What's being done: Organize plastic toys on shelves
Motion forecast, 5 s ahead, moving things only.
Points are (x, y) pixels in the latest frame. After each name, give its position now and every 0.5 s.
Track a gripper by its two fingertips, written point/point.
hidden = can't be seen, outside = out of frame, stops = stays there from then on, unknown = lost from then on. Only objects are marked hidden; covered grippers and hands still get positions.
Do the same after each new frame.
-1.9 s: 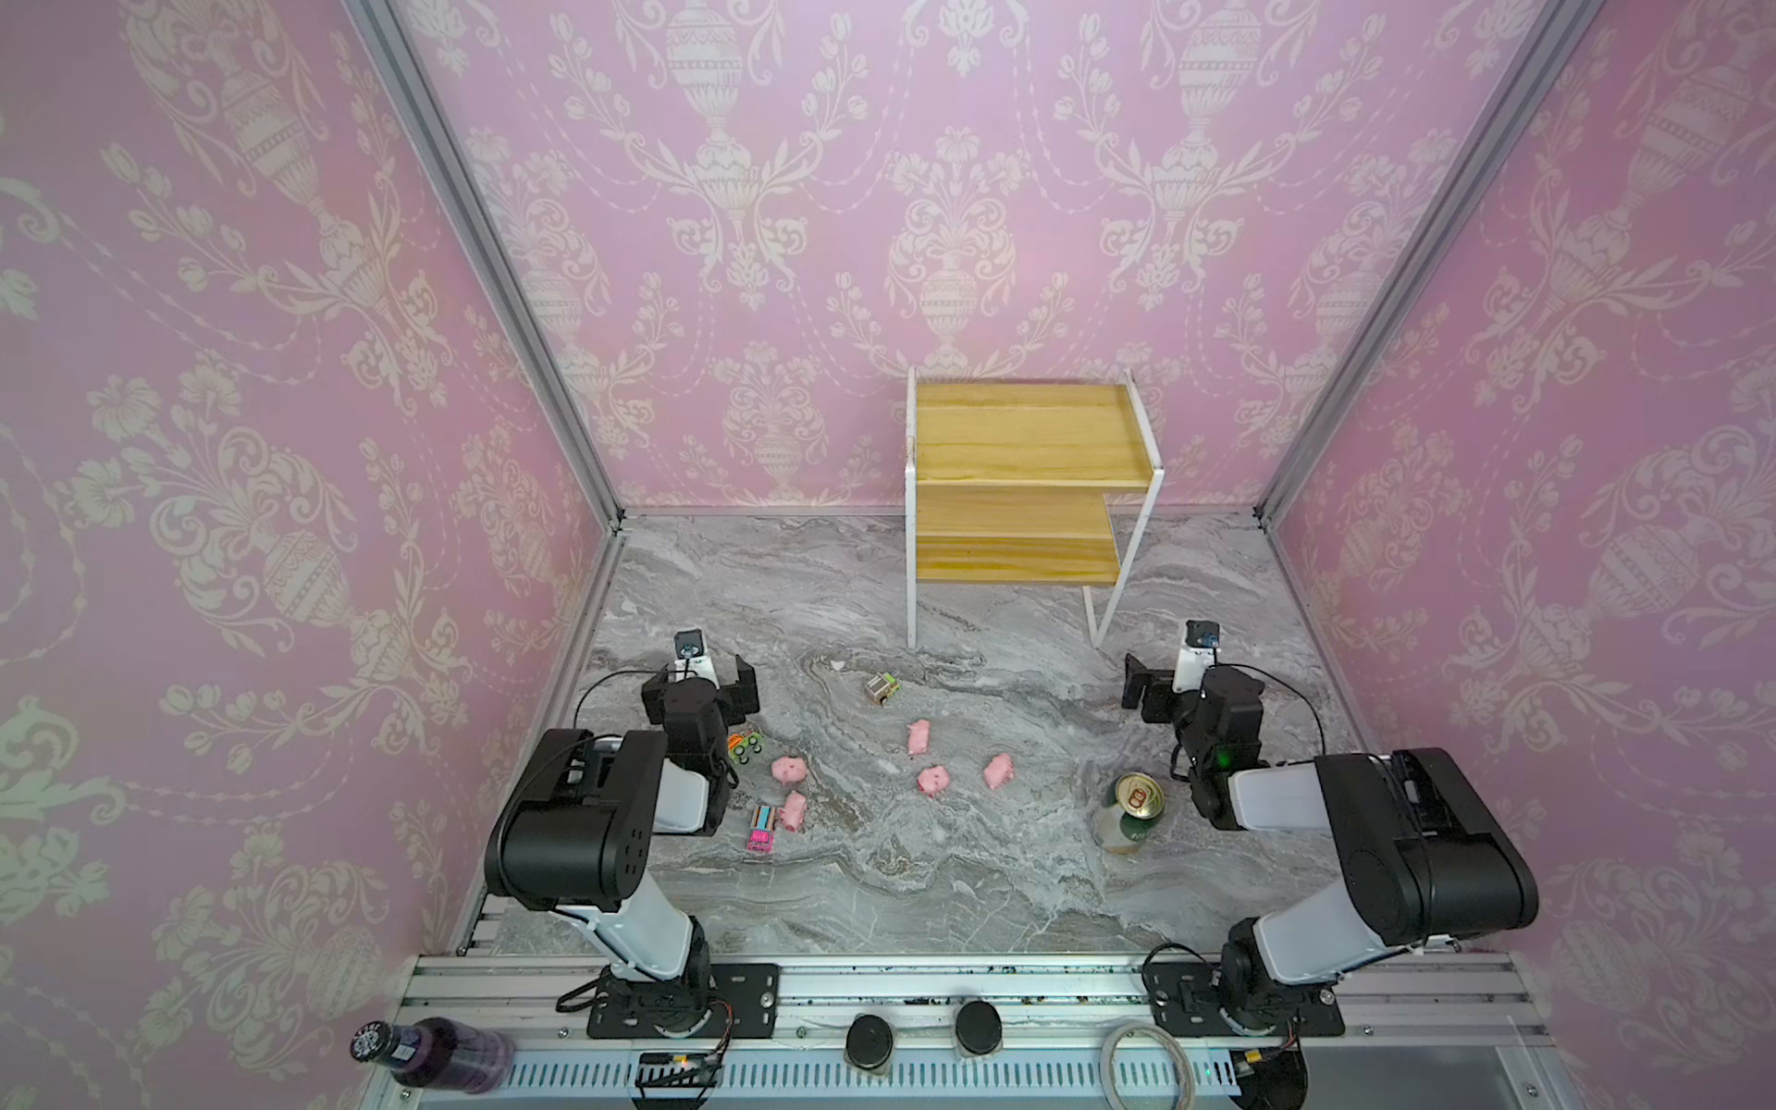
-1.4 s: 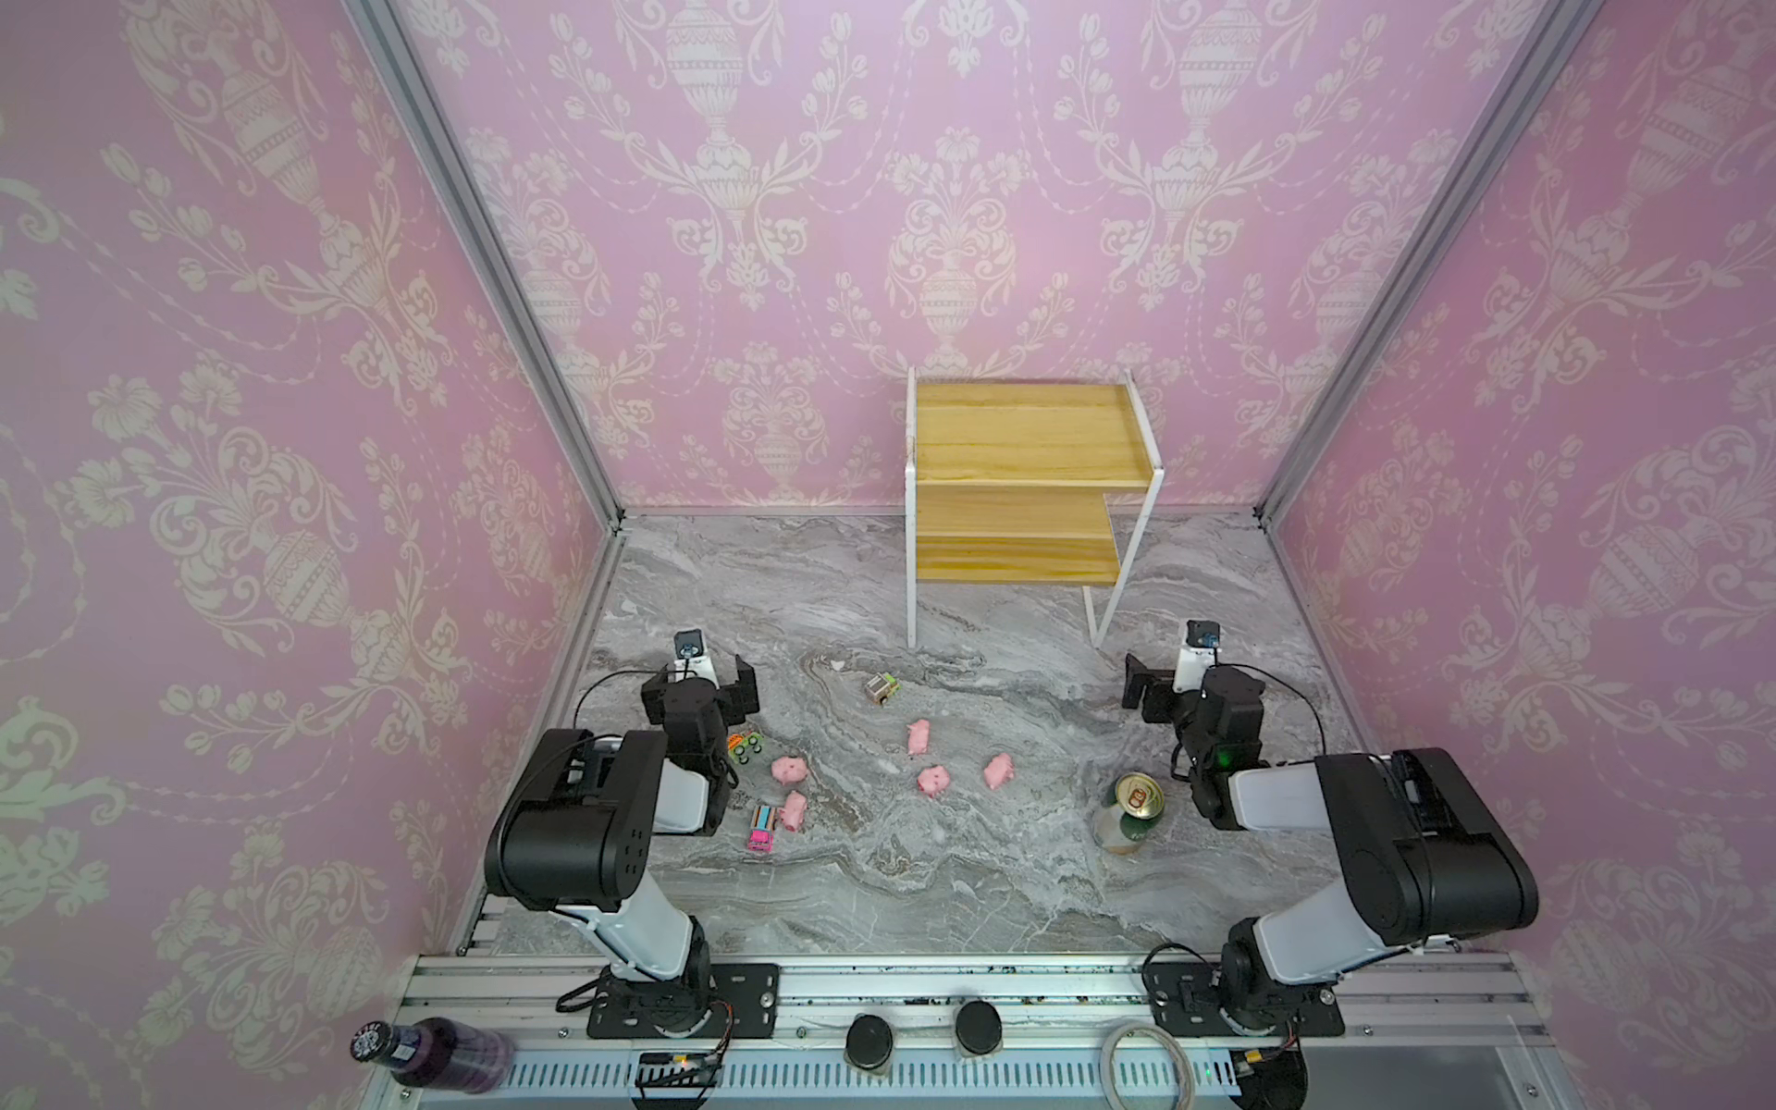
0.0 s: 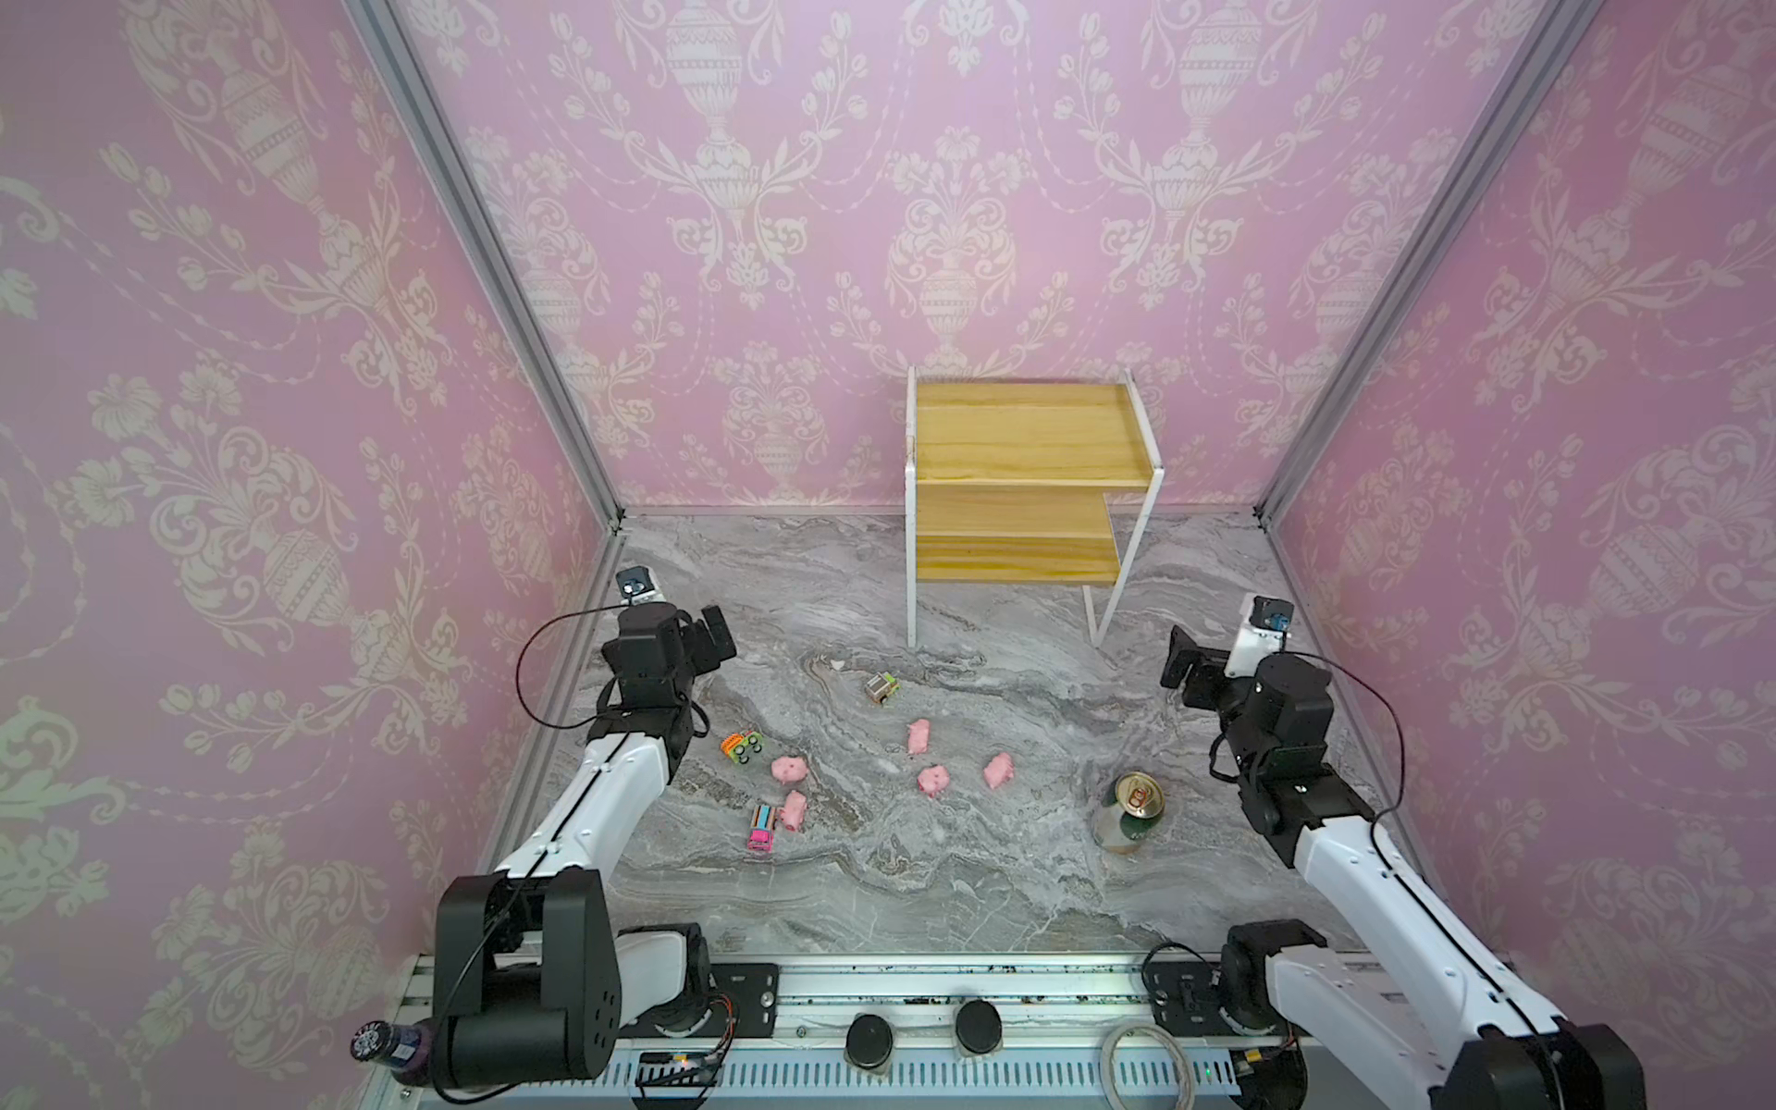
wooden shelf with white frame: (1027, 494) (1027, 494) (1027, 494) (1027, 494) (1025, 494) (1023, 494) (1022, 494) (1019, 494) (1001, 494) (957, 494) (937, 494)
robot's left gripper: (641, 636)/(711, 612) (679, 693)/(747, 668) (753, 688)/(817, 679) (787, 633)/(850, 625) (753, 610)/(810, 584) (734, 618)/(788, 587) (736, 621)/(790, 591) (720, 620)/(777, 592) (702, 633)/(761, 606) stops
robot's right gripper: (1174, 630)/(1251, 642) (1137, 681)/(1211, 685) (1085, 699)/(1153, 691) (1137, 593)/(1197, 622) (1138, 525)/(1179, 567) (1109, 531)/(1145, 573) (1115, 501)/(1146, 542) (1114, 515)/(1150, 551) (1096, 517)/(1136, 549) (1052, 511)/(1091, 540) (1012, 511)/(1050, 542)

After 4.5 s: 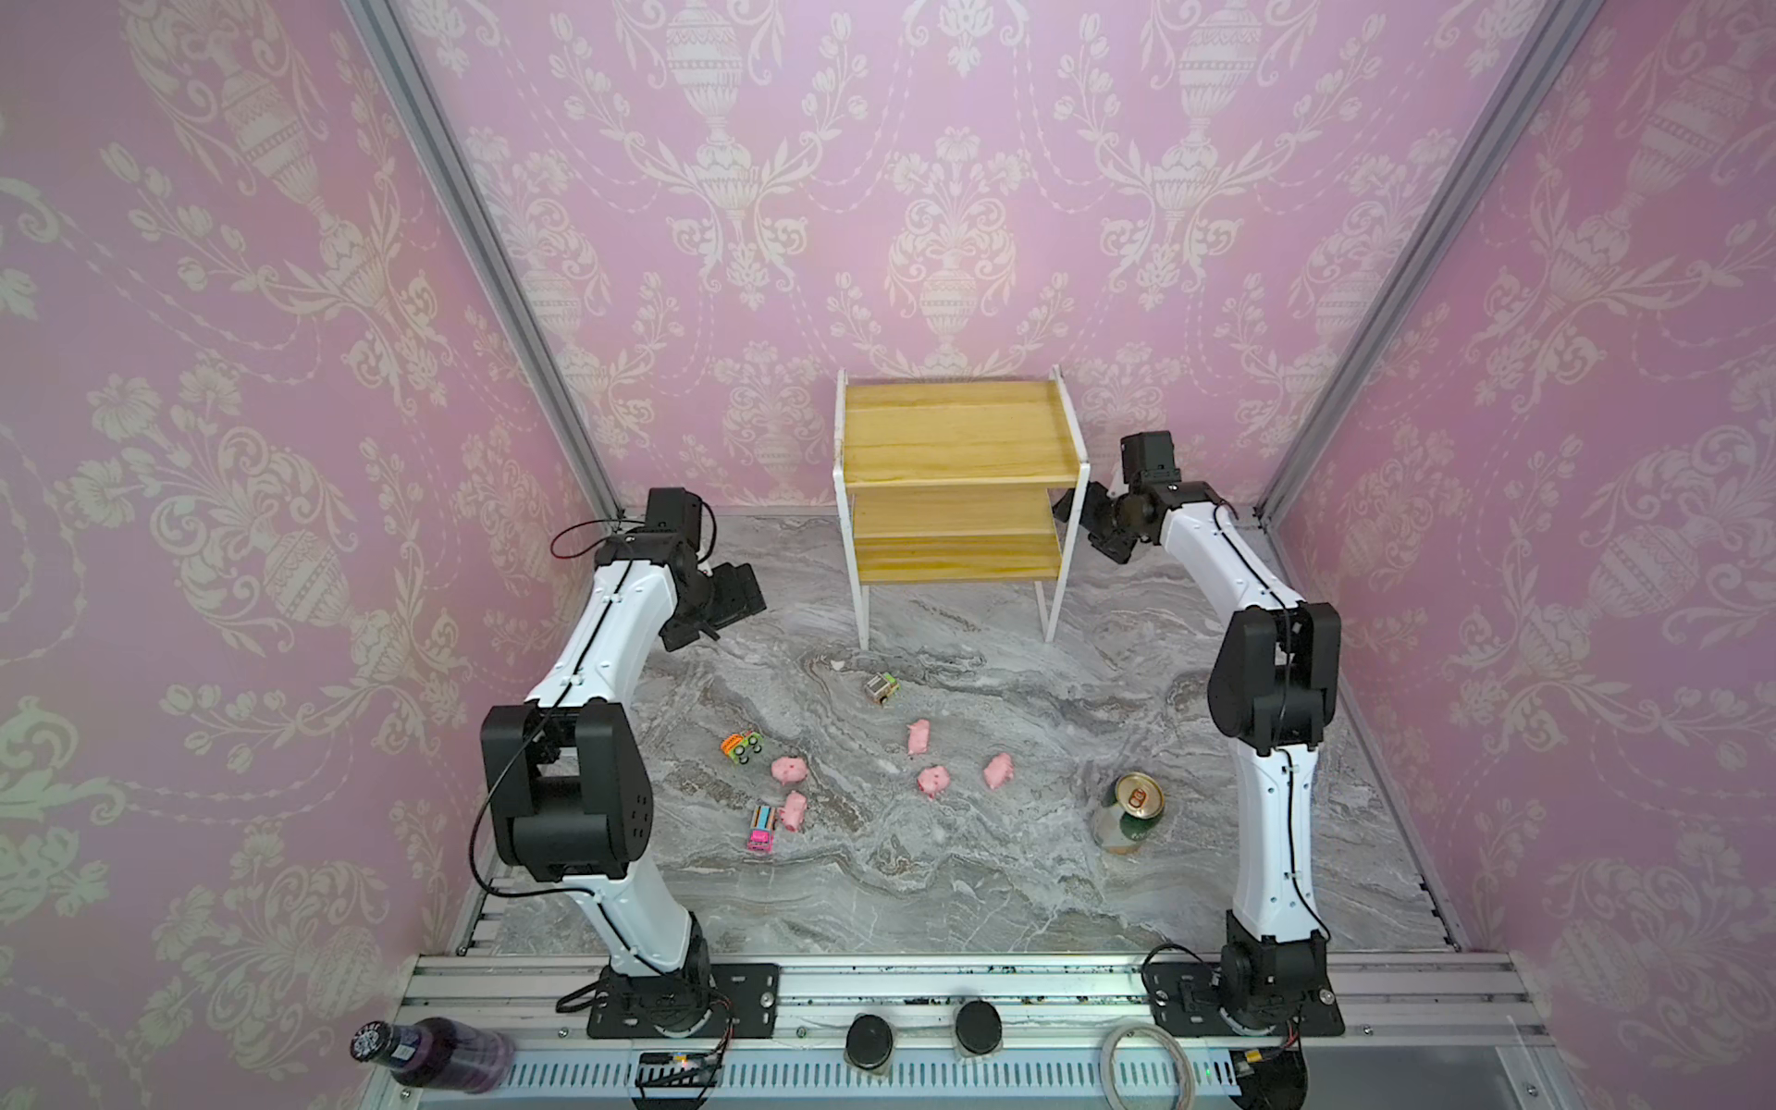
wooden shelf with white frame: (957, 494) (937, 494) (916, 494) stops
robot's left gripper: (697, 633)/(756, 606) (692, 637)/(751, 609) (695, 656)/(754, 628) (722, 684)/(786, 665) (724, 720)/(788, 704) (736, 720)/(800, 707) stops
robot's right gripper: (1052, 511)/(1091, 540) (1012, 511)/(1050, 542) (1056, 514)/(1096, 546) (1075, 606)/(1133, 623) (976, 726)/(1032, 707) (907, 764)/(947, 736) (892, 758)/(917, 741) (913, 740)/(921, 736) (939, 730)/(940, 730) (952, 740)/(972, 732) (923, 731)/(959, 724)

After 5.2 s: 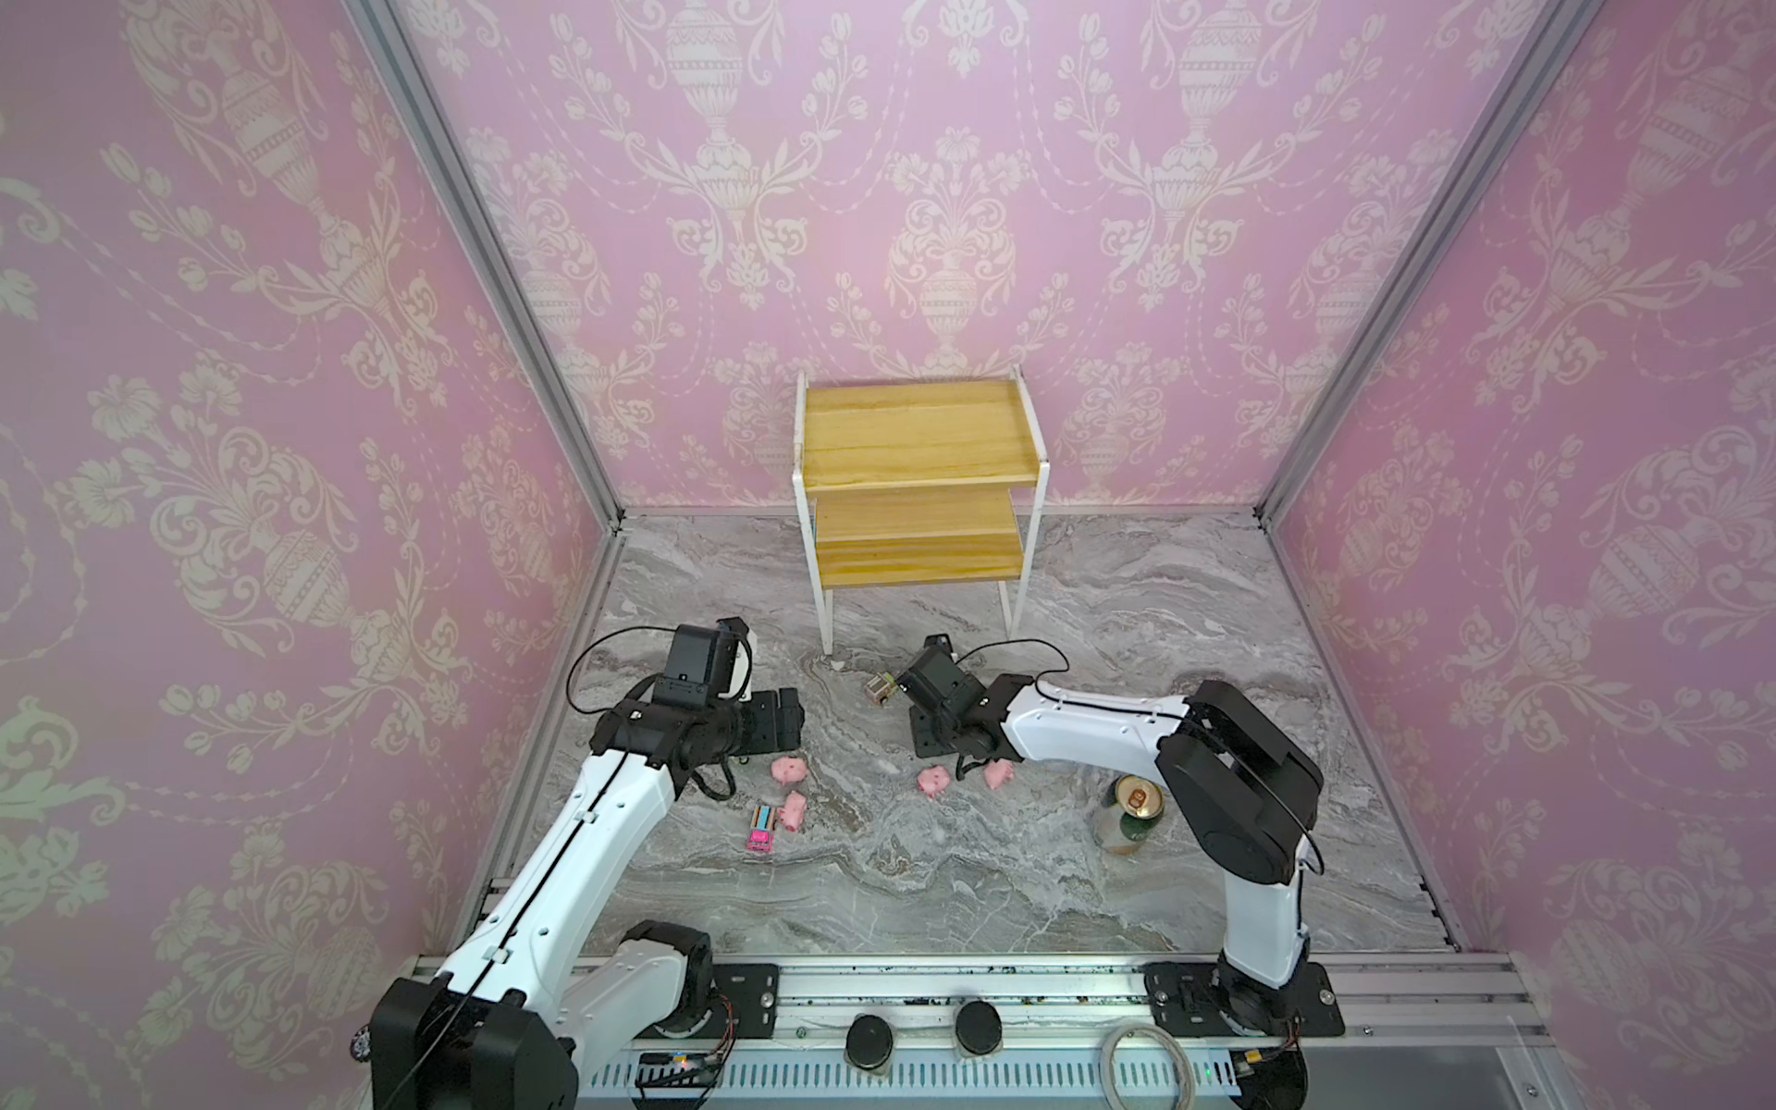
pink toy pig: hidden hidden hidden hidden (874, 774) (883, 763) (890, 747) (871, 739) stops
robot's right gripper: (922, 727)/(949, 722) (926, 728)/(933, 726) (876, 772)/(886, 763) (869, 793)/(890, 772) (873, 801)/(897, 774) (886, 787)/(912, 760) (907, 756)/(937, 732) (881, 728)/(916, 704) (895, 706)/(937, 682) (882, 769)/(912, 739) (862, 762)/(885, 735)

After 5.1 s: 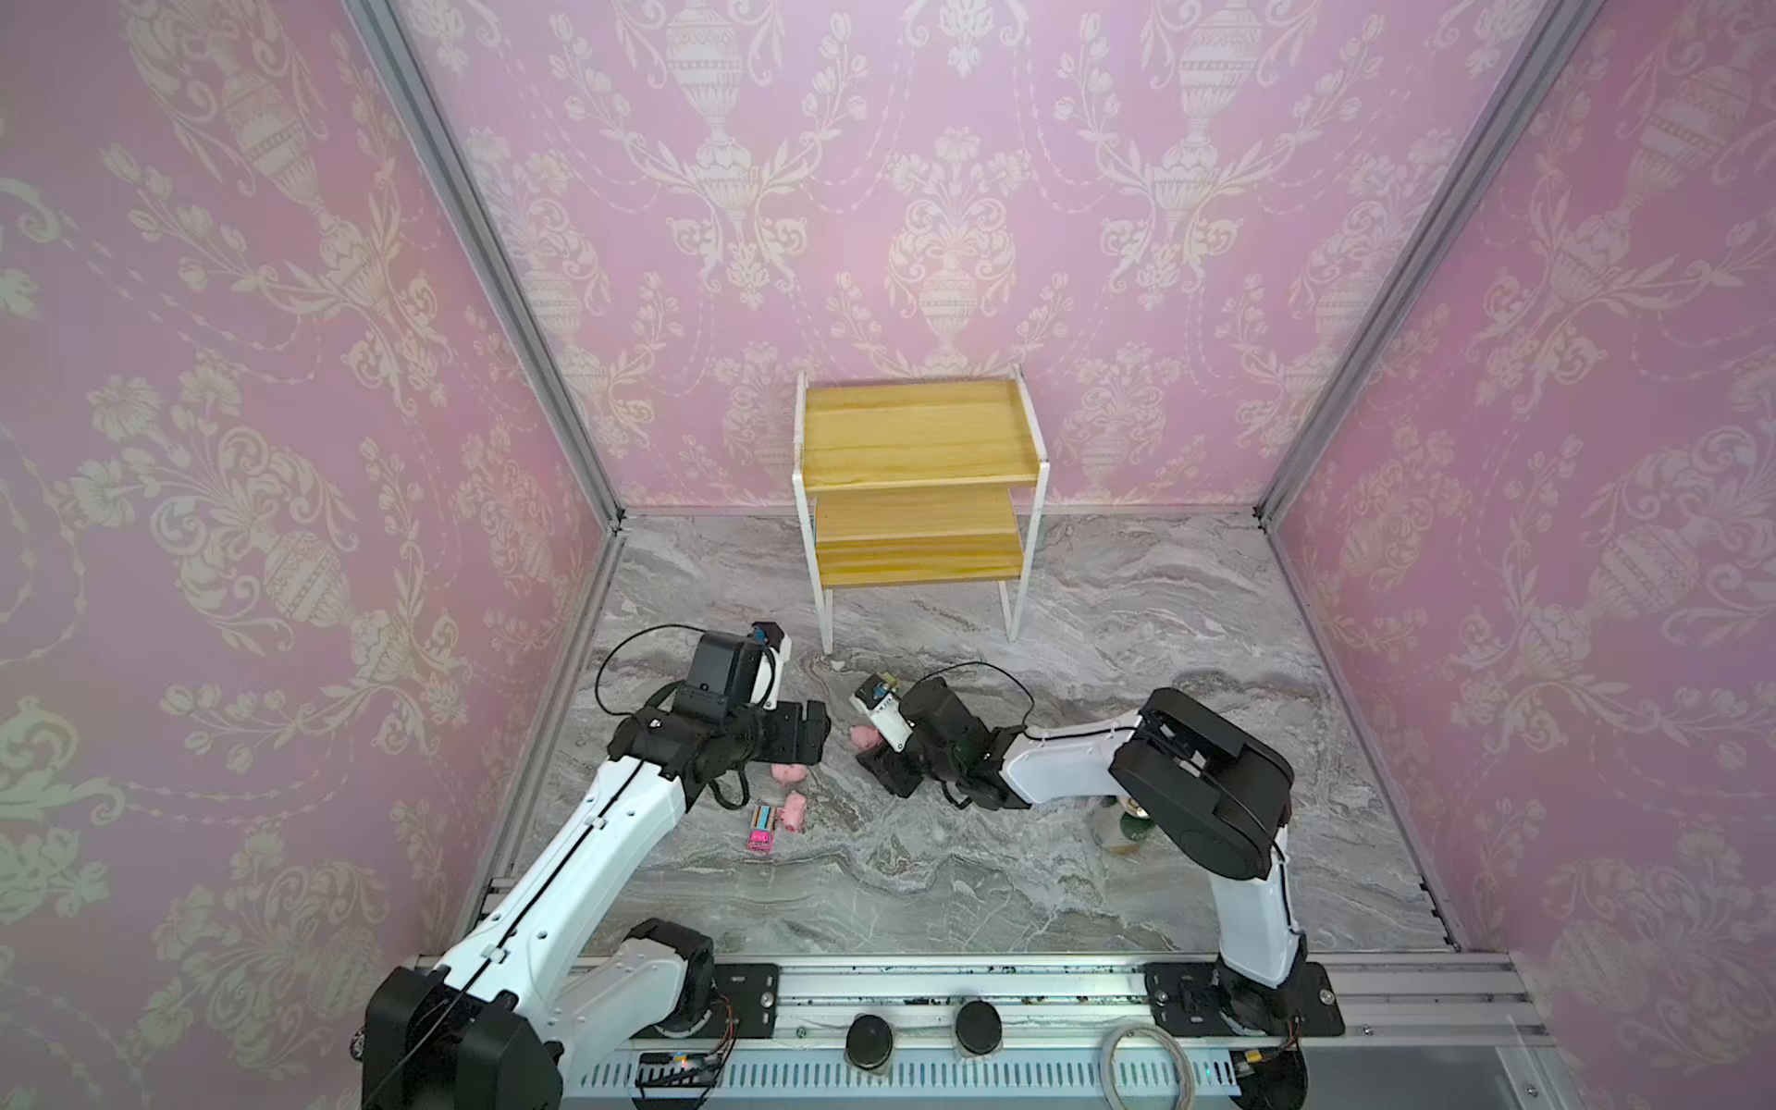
pink toy pig: (866, 738) (860, 730) (860, 710) hidden hidden hidden hidden hidden hidden (846, 547) (846, 547)
robot's left gripper: (762, 721)/(829, 727) (762, 721)/(829, 726) (757, 716)/(824, 722) (753, 688)/(823, 693) (745, 687)/(814, 690) (705, 690)/(775, 680) stops
robot's right gripper: (859, 759)/(881, 733) (862, 749)/(869, 740) (866, 711)/(872, 705) (862, 618)/(871, 615) (846, 586)/(855, 584) (834, 566)/(843, 565) (840, 557)/(849, 557) (845, 554)/(855, 554) (835, 559)/(864, 556) (860, 611)/(906, 596) (865, 619)/(901, 601)

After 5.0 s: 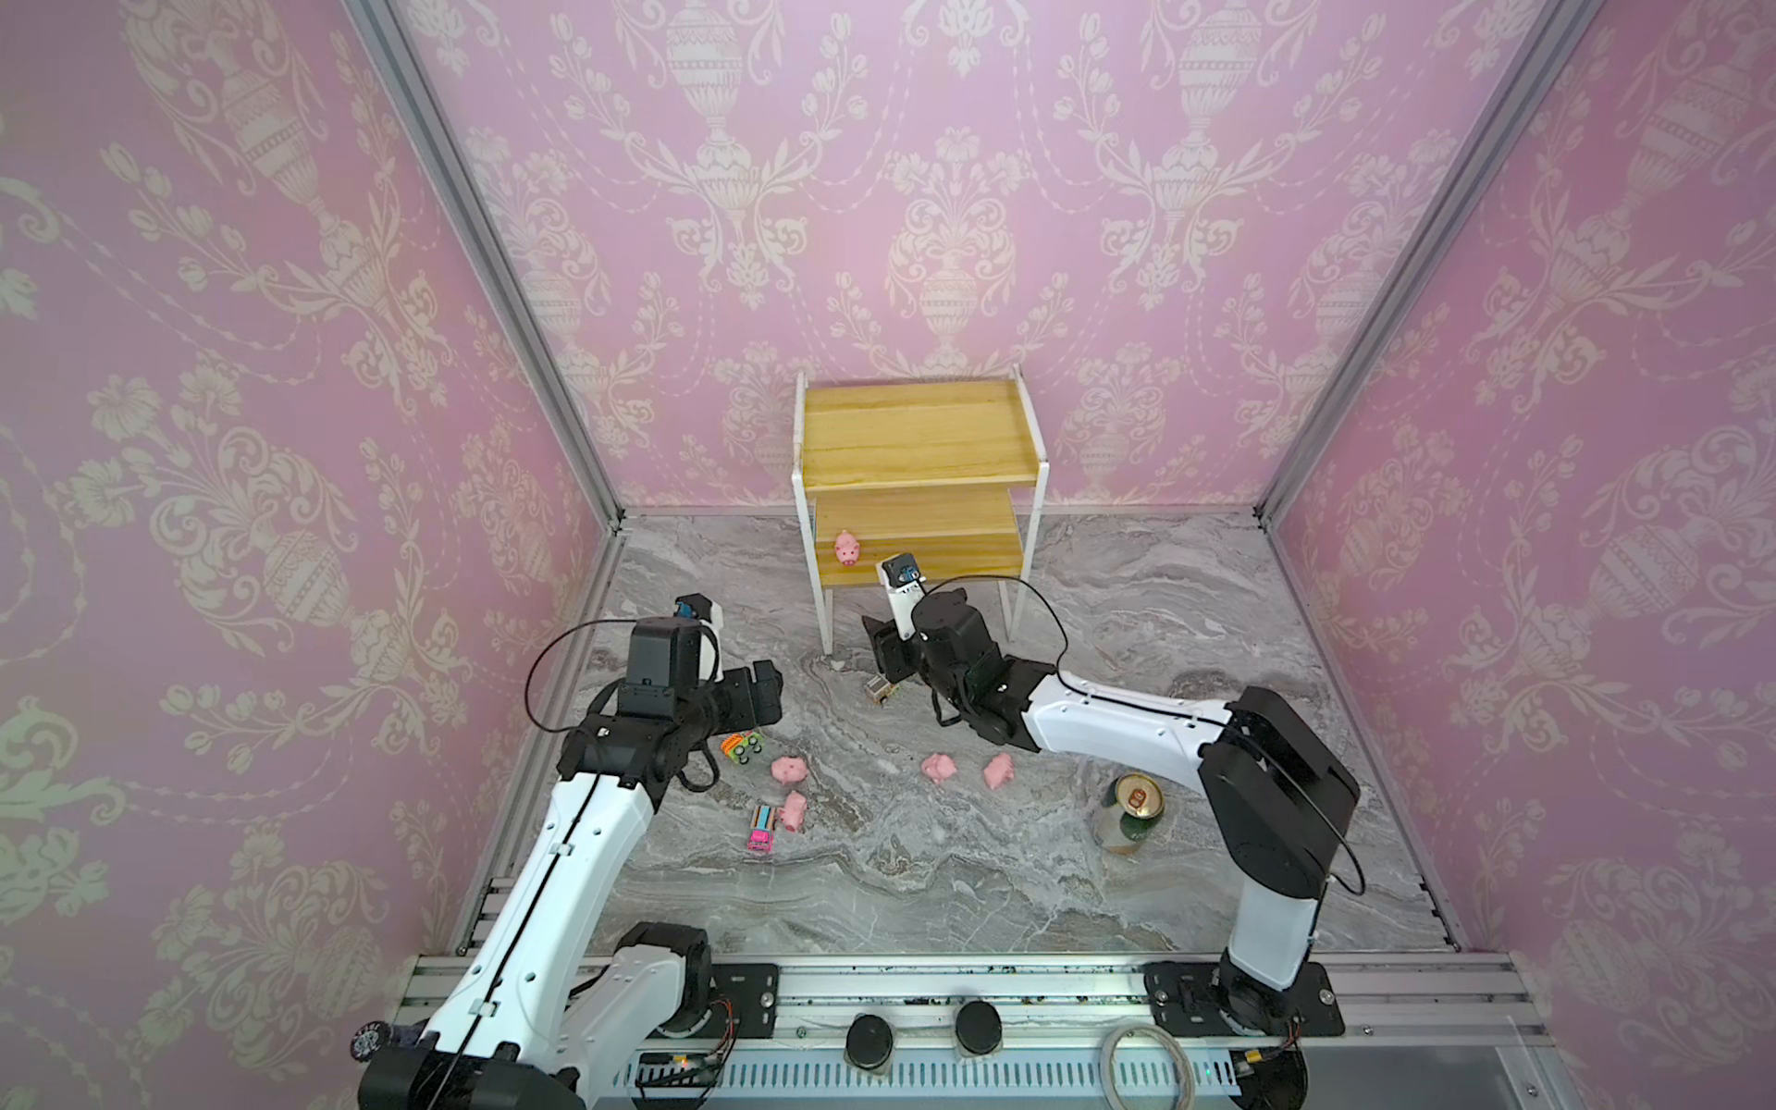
pink toy pig: (996, 769) (996, 769) hidden hidden hidden hidden hidden hidden hidden (865, 790) (863, 789)
robot's left gripper: (712, 691)/(780, 680) (741, 706)/(807, 701) (765, 719)/(830, 723) (765, 720)/(831, 724) (765, 720)/(831, 725) (738, 715)/(804, 710) (697, 708)/(766, 696) (692, 709)/(761, 695) (688, 708)/(758, 692) (692, 702)/(765, 686) (704, 701)/(776, 688)
robot's right gripper: (865, 619)/(901, 601) (933, 727)/(968, 706) (976, 752)/(1010, 743) (986, 771)/(1015, 767) (971, 751)/(976, 750) (919, 721)/(923, 719) (876, 771)/(879, 768) (855, 788)/(864, 779) (837, 786)/(863, 760) (873, 822)/(905, 793) (856, 809)/(889, 782)

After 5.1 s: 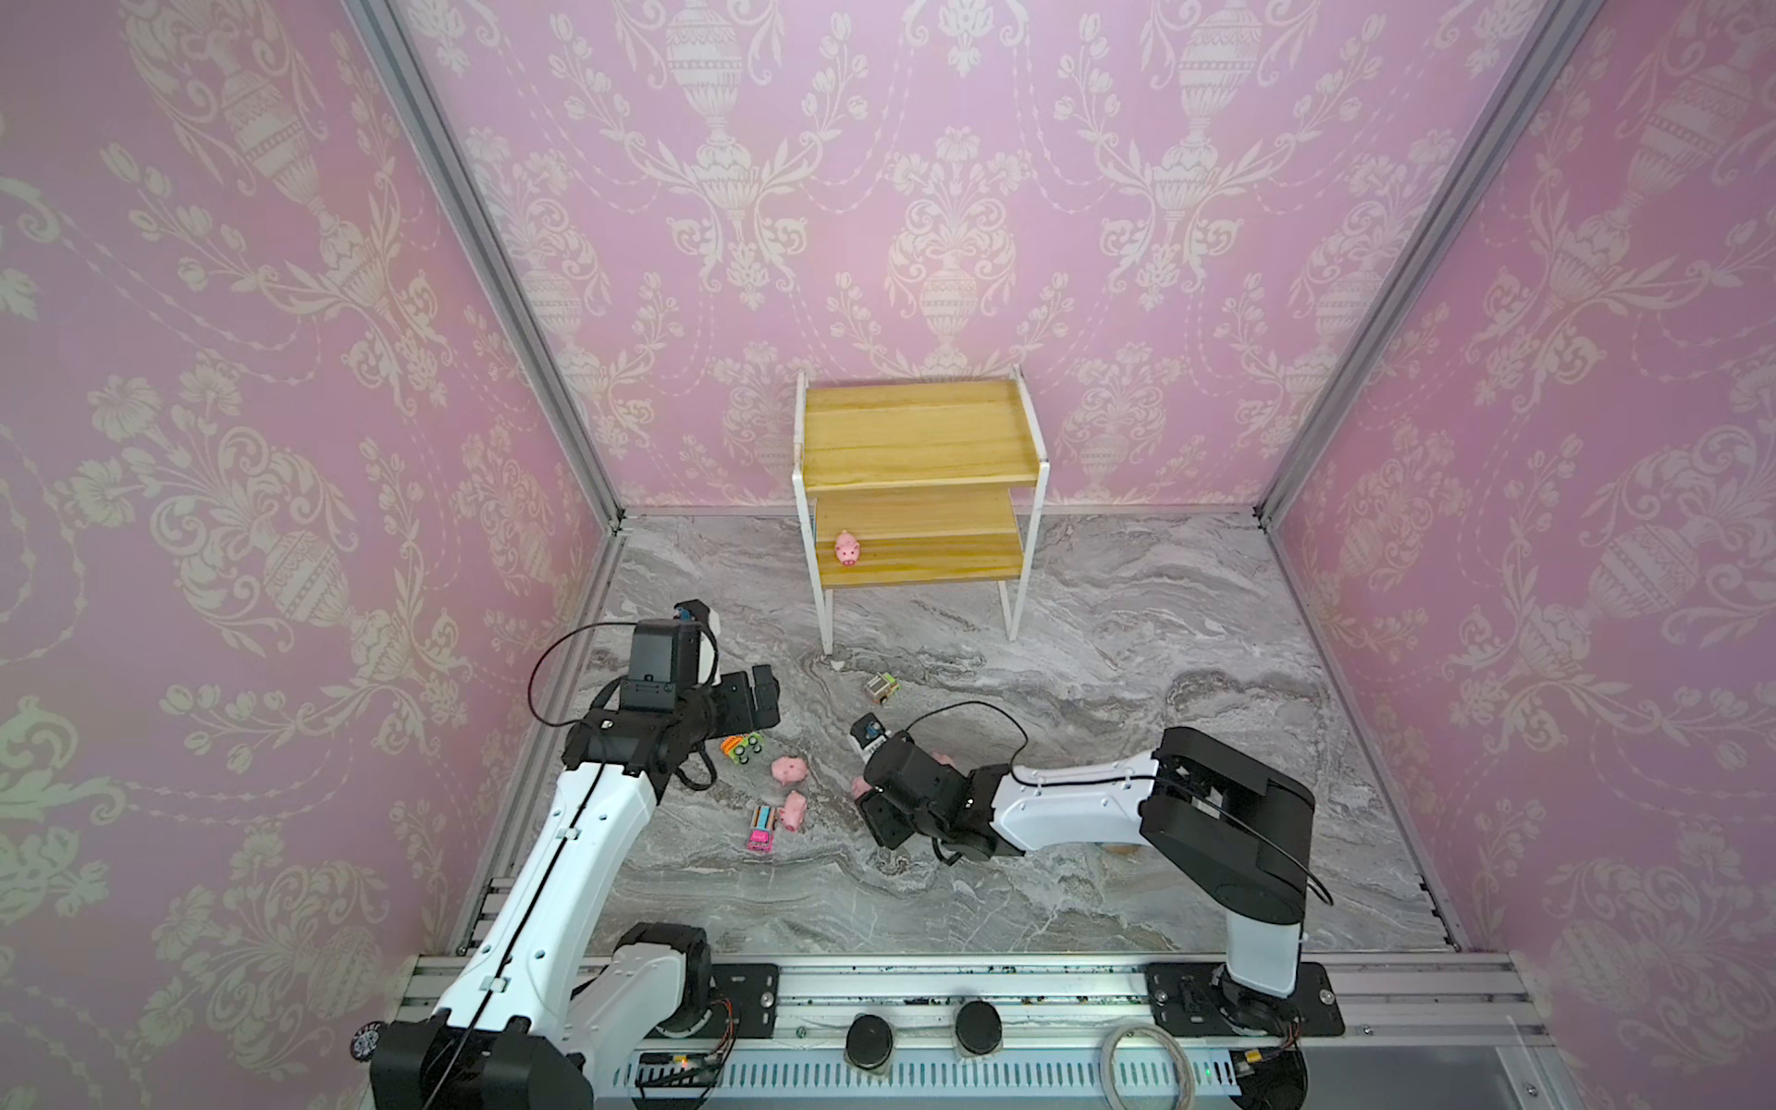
pink toy pig: (938, 766) hidden hidden hidden hidden (960, 738) (960, 738) (960, 738) (960, 738) hidden hidden
pink toy pig: (863, 788) (871, 783) (881, 769) (876, 757) (869, 755) (869, 755) (867, 752) (866, 749) (867, 740) (880, 726) (880, 716)
robot's left gripper: (705, 701)/(777, 688) (711, 701)/(783, 690) (734, 704)/(804, 701) (770, 713)/(838, 721) (773, 717)/(841, 726) (765, 717)/(835, 726) (764, 717)/(834, 726) (763, 715)/(833, 724) (761, 713)/(831, 722) (754, 711)/(825, 717) (736, 707)/(808, 707)
robot's right gripper: (859, 806)/(892, 780) (874, 800)/(910, 773) (891, 785)/(928, 760) (887, 749)/(926, 729) (894, 746)/(934, 724) (862, 787)/(898, 759) (860, 780)/(895, 757) (861, 765)/(875, 755) (864, 754)/(874, 747) (878, 744)/(885, 738) (878, 729)/(885, 724)

